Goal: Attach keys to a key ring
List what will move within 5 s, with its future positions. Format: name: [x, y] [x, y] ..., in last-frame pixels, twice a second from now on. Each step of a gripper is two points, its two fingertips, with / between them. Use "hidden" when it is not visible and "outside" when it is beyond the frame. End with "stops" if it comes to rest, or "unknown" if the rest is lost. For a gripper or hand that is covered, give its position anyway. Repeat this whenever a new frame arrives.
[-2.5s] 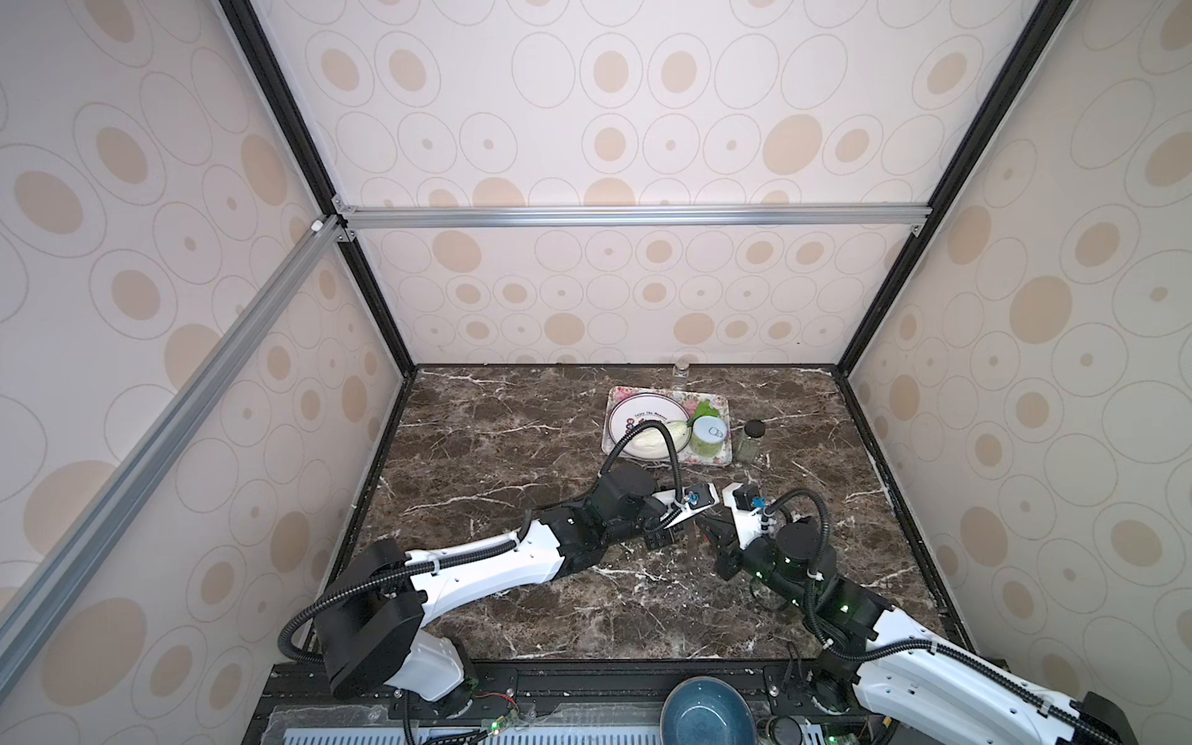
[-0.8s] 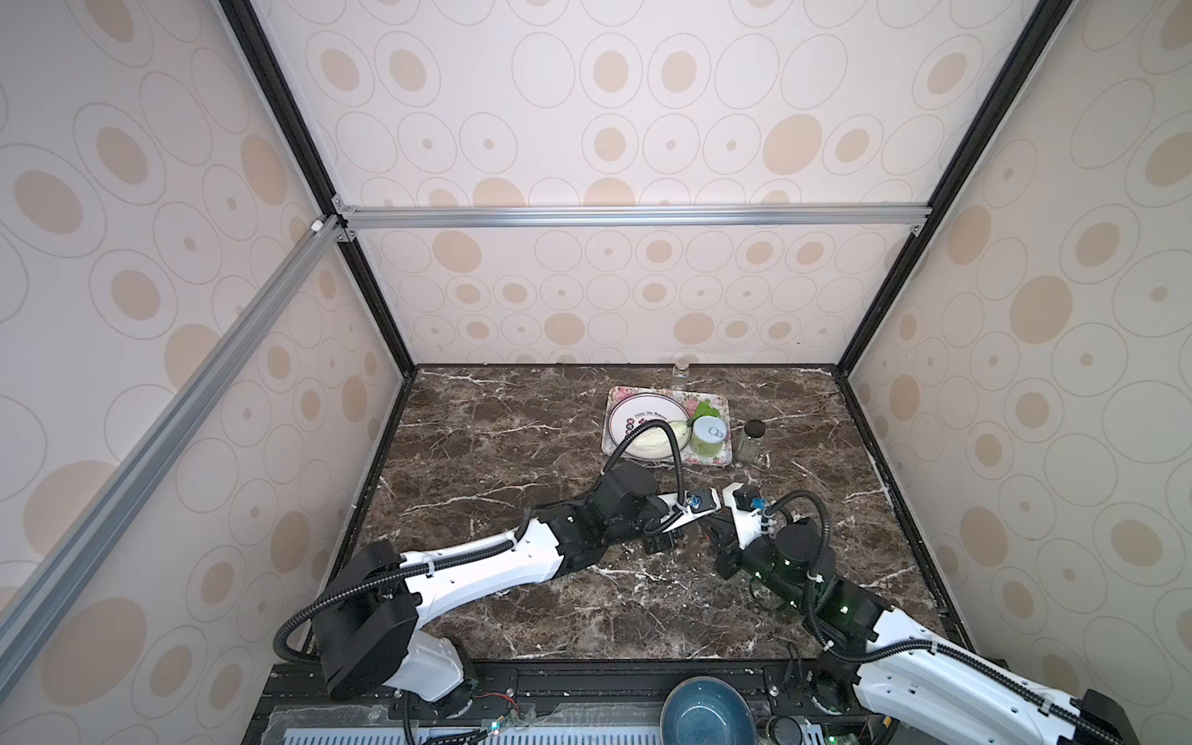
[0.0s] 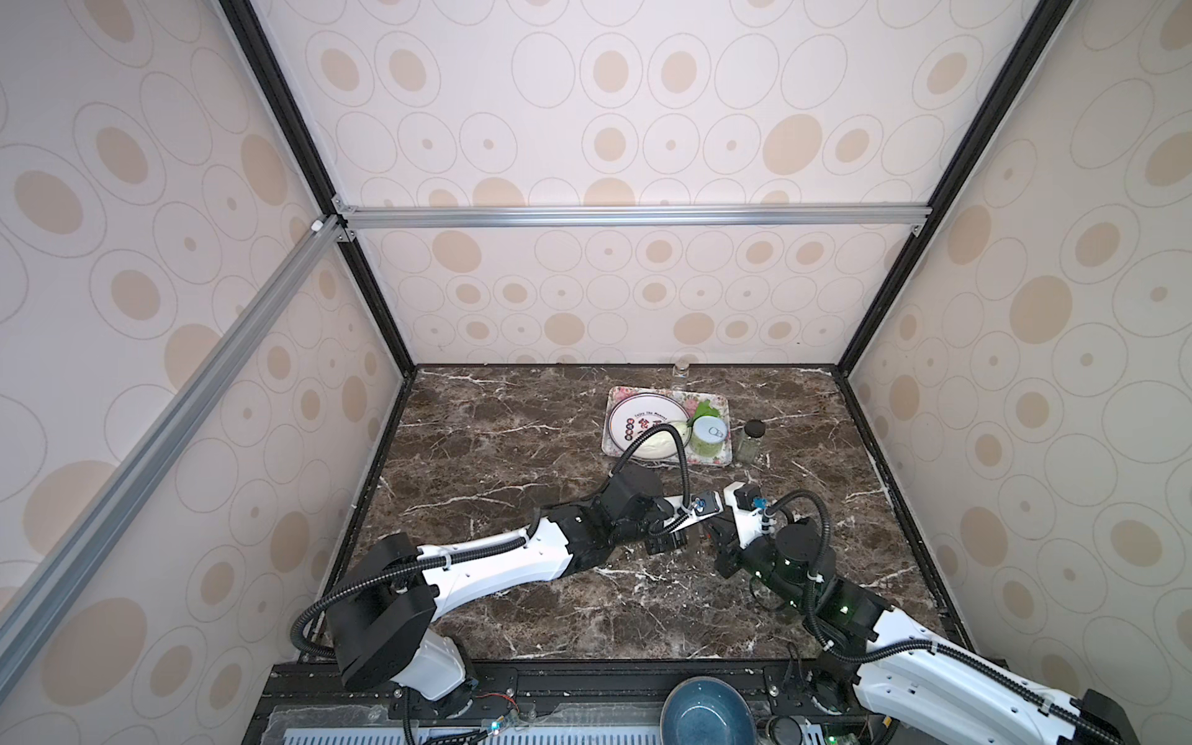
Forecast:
robot's left gripper: [697, 512]/[697, 513] [685, 511]/[685, 512] [683, 507]/[684, 508] [683, 504]/[683, 505] [683, 501]/[683, 502] [690, 512]/[690, 512] [693, 518]/[693, 519] [693, 518]/[693, 518] [687, 510]/[687, 511] [677, 498]/[680, 505] [629, 473]/[645, 494]
robot's right gripper: [700, 515]/[700, 514] [692, 512]/[692, 512] [688, 514]/[693, 510] [685, 516]/[693, 509] [681, 519]/[692, 509] [676, 525]/[688, 512] [678, 522]/[688, 511] [682, 518]/[683, 517] [689, 513]/[689, 513] [690, 506]/[690, 505] [710, 488]/[711, 487]

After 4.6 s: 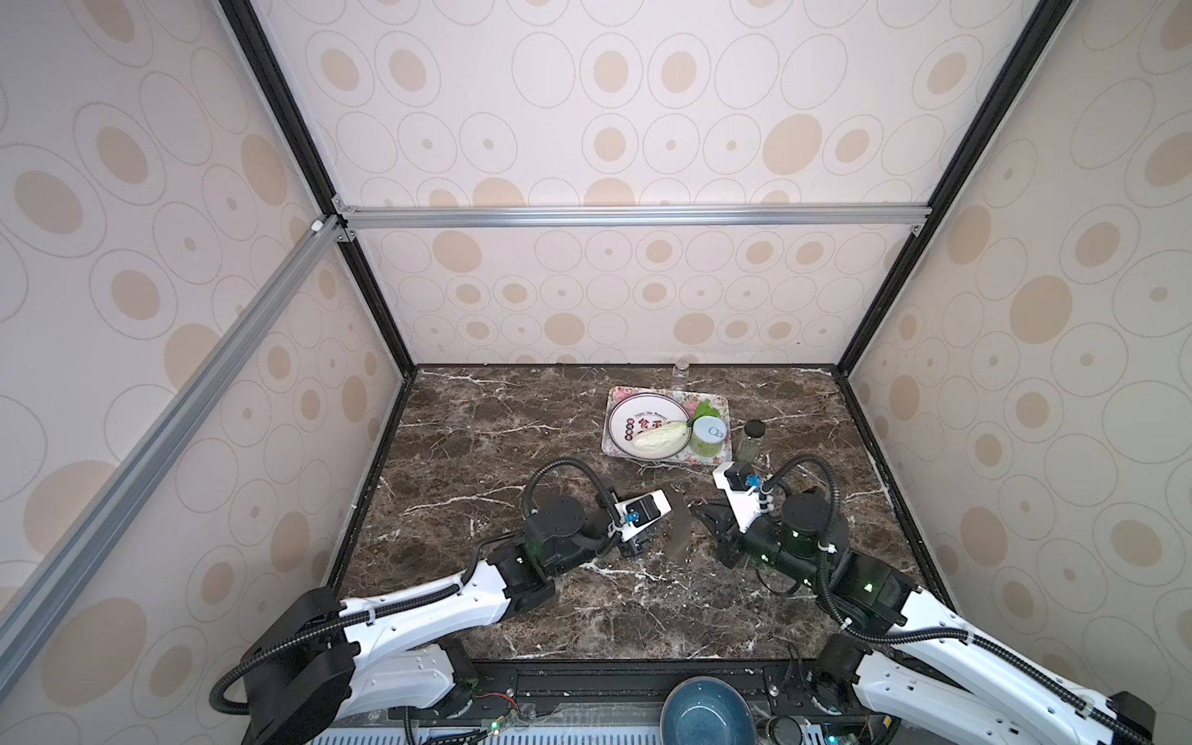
flat metal key ring plate: [676, 533] [705, 529] [725, 533] [712, 564] hidden hidden hidden hidden hidden hidden hidden
robot's left gripper: [669, 491]/[674, 502] [621, 469]/[640, 490] [610, 460]/[632, 482] [602, 460]/[625, 481] [588, 456]/[614, 477] [572, 458]/[602, 478] [566, 456]/[598, 478] [561, 457]/[594, 479] [555, 459]/[590, 481] [545, 459]/[583, 481] [499, 469]/[545, 484]
robot's right gripper: [692, 503]/[692, 503] [716, 486]/[717, 485] [730, 497]/[730, 496] [737, 525]/[737, 524] [750, 508]/[750, 507] [752, 498]/[751, 497] [745, 503]/[744, 502] [734, 509]/[734, 508] [703, 526]/[703, 525] [649, 534]/[649, 533] [596, 542]/[596, 541]

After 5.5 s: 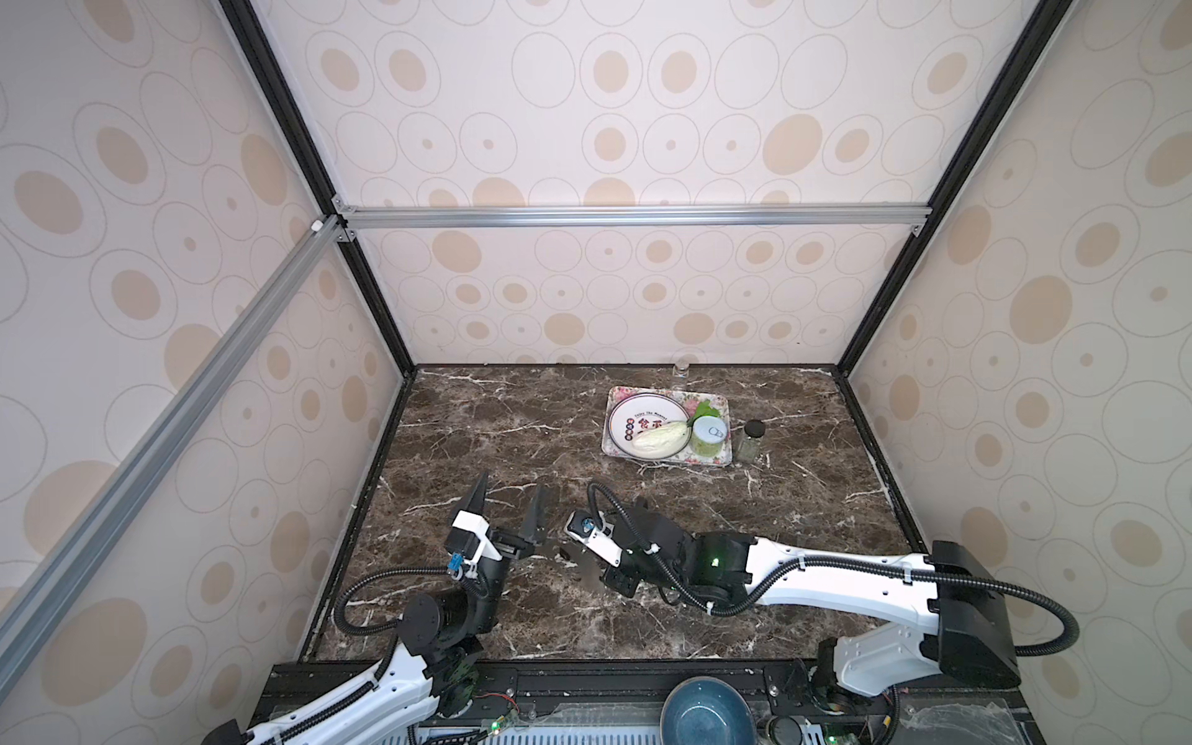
flat metal key ring plate: [589, 566] [598, 579] [592, 592] [571, 598] stops
key with black tag: [564, 555] hidden hidden hidden hidden hidden [620, 574] stops
robot's left gripper: [493, 470]/[540, 484] [493, 469]/[541, 483] [493, 469]/[542, 483] [493, 469]/[541, 484] [492, 470]/[541, 484] [492, 470]/[541, 484] [492, 469]/[543, 483] [498, 451]/[554, 462] [485, 449]/[537, 449] [437, 471]/[488, 460] [437, 476]/[486, 465]
robot's right gripper: [590, 547]/[591, 546] [637, 563]/[638, 562] [635, 585]/[636, 585] [611, 586]/[612, 586] [608, 593]/[609, 592] [609, 601]/[614, 597] [632, 566]/[645, 552] [752, 509]/[781, 502] [762, 507]/[793, 502] [773, 492]/[802, 492] [778, 471]/[806, 473]

